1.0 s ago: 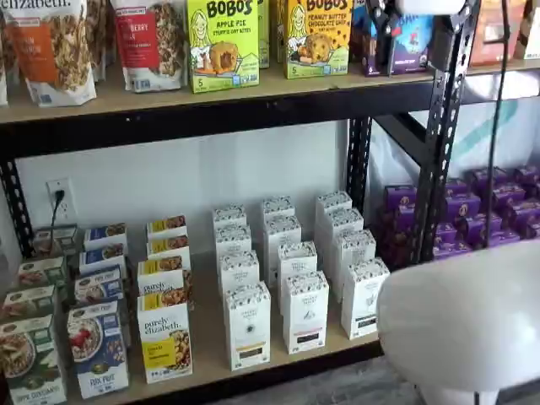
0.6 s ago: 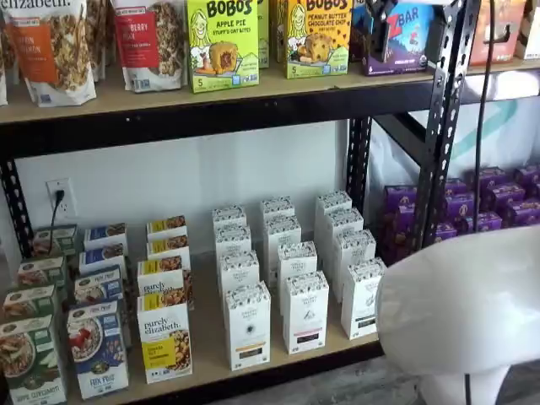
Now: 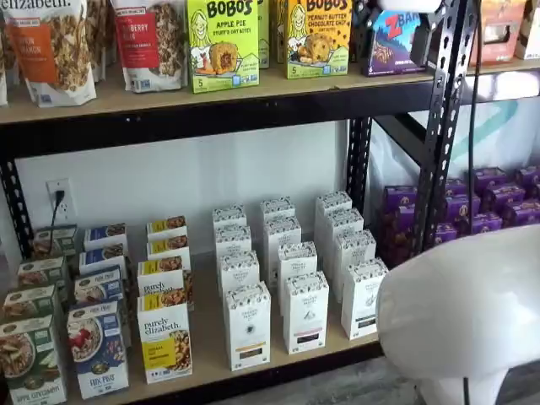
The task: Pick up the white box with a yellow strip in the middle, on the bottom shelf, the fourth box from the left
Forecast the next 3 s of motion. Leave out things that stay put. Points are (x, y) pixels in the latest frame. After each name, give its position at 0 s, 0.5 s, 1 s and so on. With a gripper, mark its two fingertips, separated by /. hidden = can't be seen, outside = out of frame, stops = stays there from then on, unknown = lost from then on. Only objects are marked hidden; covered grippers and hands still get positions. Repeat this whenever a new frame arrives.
gripper: (366, 58)/(415, 59) (351, 89)/(399, 85) (334, 128)/(380, 122) (318, 166)/(362, 156) (299, 198)/(340, 188) (281, 218)/(320, 211) (273, 237)/(311, 230)

